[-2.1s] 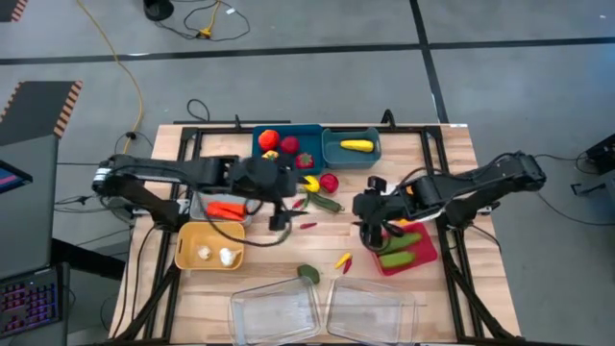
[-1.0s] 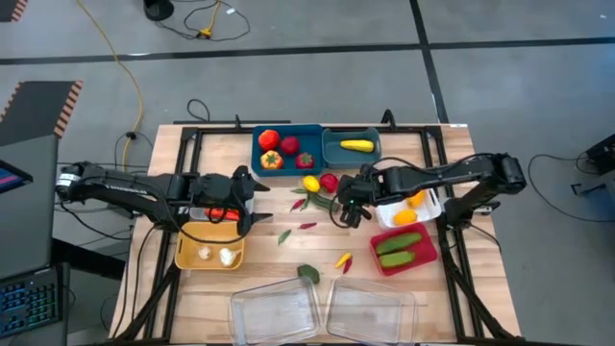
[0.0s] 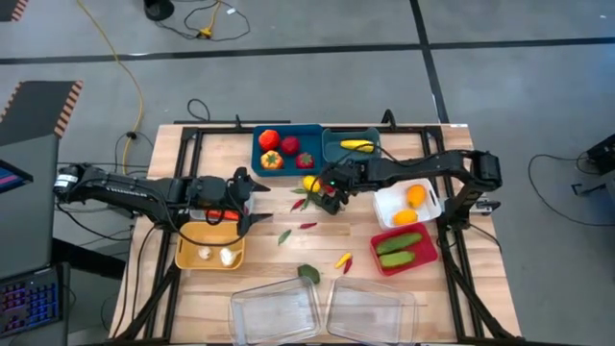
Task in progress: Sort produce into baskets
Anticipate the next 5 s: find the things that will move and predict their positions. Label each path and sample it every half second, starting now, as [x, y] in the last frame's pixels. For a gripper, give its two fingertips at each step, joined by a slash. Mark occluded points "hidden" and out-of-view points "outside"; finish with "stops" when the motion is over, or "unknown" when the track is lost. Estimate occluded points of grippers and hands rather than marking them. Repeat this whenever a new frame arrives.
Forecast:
red strawberry: [329, 183] [329, 183] hidden hidden [301, 160] [302, 150] hidden hidden [311, 148] [310, 146] [308, 142]
robot's right gripper: [323, 198]/[335, 180] [324, 191]/[337, 175] [327, 190]/[337, 178] [328, 195]/[336, 182] [299, 173]/[307, 160] [299, 157]/[309, 145] [300, 154]/[314, 139] [306, 193]/[314, 176] [317, 219]/[327, 202] [307, 191]/[321, 180] [303, 189]/[318, 179]

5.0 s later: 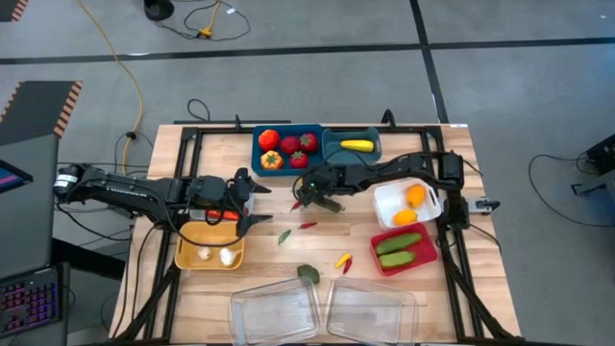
yellow lemon: hidden hidden [323, 189] [349, 195] hidden hidden hidden hidden hidden hidden hidden
robot's left gripper: [272, 193]/[273, 216] [271, 193]/[273, 216] [271, 193]/[272, 216] [271, 193]/[273, 216] [274, 191]/[276, 212] [286, 196]/[290, 218] [285, 208]/[289, 229] [283, 223]/[287, 243] [283, 229]/[285, 243] [283, 233]/[284, 240] [283, 236]/[284, 240]
robot's right gripper: [303, 189]/[318, 179] [306, 191]/[316, 185] [315, 197]/[323, 190] [375, 201]/[384, 192] [395, 200]/[403, 189] [398, 200]/[409, 187] [395, 201]/[406, 188] [388, 202]/[399, 188] [379, 202]/[390, 189] [368, 202]/[379, 190] [368, 202]/[379, 190]

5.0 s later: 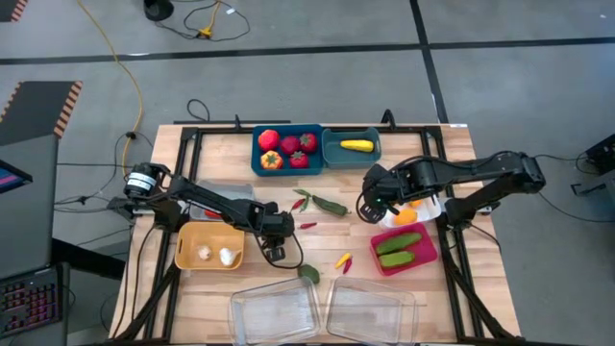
small green pod: hidden hidden [278, 282] [264, 301] [256, 307] [251, 314] [247, 320] stops
dark green cucumber: [330, 206] [330, 206] [330, 206] [330, 206] [330, 206] [330, 206] [330, 206] [330, 205] [330, 205] [323, 214] [311, 229]
robot's left gripper: [283, 236]/[284, 240] [288, 237]/[288, 241] [278, 287]/[277, 291] [269, 299]/[267, 307] [270, 297]/[266, 311] [272, 294]/[269, 307] [272, 294]/[269, 307] [272, 294]/[269, 307] [273, 292]/[270, 305] [276, 287]/[274, 301] [276, 267]/[273, 281]
robot's right gripper: [368, 202]/[379, 190] [368, 202]/[379, 190] [351, 202]/[360, 188] [346, 208]/[354, 194] [339, 215]/[343, 200] [340, 216]/[343, 201] [336, 215]/[339, 200] [335, 210]/[339, 196] [338, 214]/[342, 201] [339, 211]/[340, 204] [326, 231]/[326, 222]

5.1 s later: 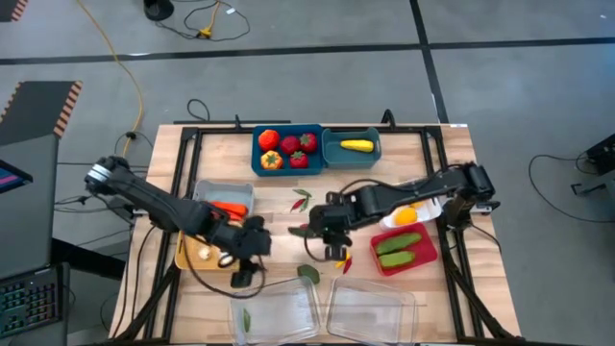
dark green cucumber: [308, 233] [301, 264] [293, 296] [287, 308] [283, 317] stops
robot's left gripper: [271, 258]/[268, 271] [267, 225]/[267, 240] [268, 226]/[267, 240] [267, 226]/[267, 240] [268, 225]/[268, 240] [283, 207]/[284, 220] [305, 211]/[305, 223] [305, 220]/[306, 231] [305, 222]/[306, 231] [305, 226]/[305, 227] [304, 222]/[304, 223]
robot's right gripper: [323, 238]/[323, 228] [305, 281]/[304, 269] [308, 304]/[306, 291] [302, 312]/[299, 299] [302, 310]/[299, 292] [325, 278]/[322, 262] [344, 253]/[344, 238] [356, 240]/[357, 226] stops

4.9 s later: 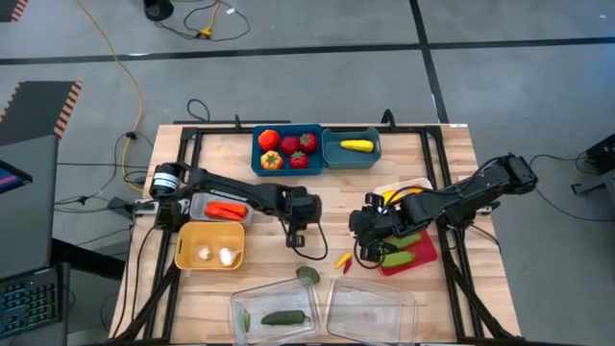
yellow chili pepper: [343, 259] [343, 259] [343, 259] [343, 259] [343, 259] [343, 259] hidden hidden hidden hidden [346, 181]
robot's left gripper: [306, 223]/[306, 224] [297, 246]/[296, 247] [274, 304]/[274, 305] [270, 312]/[270, 322] [274, 306]/[273, 320] [275, 304]/[274, 318] [275, 304]/[275, 318] [276, 303]/[275, 318] [277, 302]/[275, 317] [278, 281]/[275, 294] [281, 218]/[279, 230]
robot's right gripper: [354, 238]/[356, 224] [355, 238]/[357, 224] [355, 238]/[357, 224] [355, 238]/[357, 224] [350, 248]/[348, 234] [349, 258]/[344, 246] [349, 259]/[345, 251] [349, 259]/[345, 252] [348, 259]/[347, 257] [352, 246]/[351, 245] [353, 178]/[353, 177]

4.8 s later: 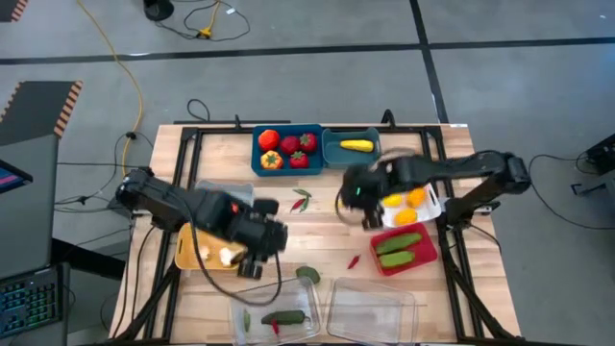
yellow chili pepper: [344, 201] [350, 151] [340, 153] [334, 155] stops
robot's left gripper: [277, 241]/[274, 253] [286, 190]/[284, 201] [294, 178]/[293, 188] [299, 191]/[300, 200] [297, 197]/[299, 206] [298, 198]/[301, 209] [295, 198]/[298, 208] [296, 203]/[297, 208] [299, 201]/[299, 202] [286, 203]/[286, 205] [283, 245]/[283, 247]
robot's right gripper: [350, 208]/[350, 207] [359, 158]/[359, 157] [361, 161]/[363, 154] [372, 164]/[375, 157] [371, 178]/[373, 170] [370, 190]/[371, 181] [370, 202]/[370, 193] [370, 211]/[370, 202] [371, 220]/[371, 211] stops

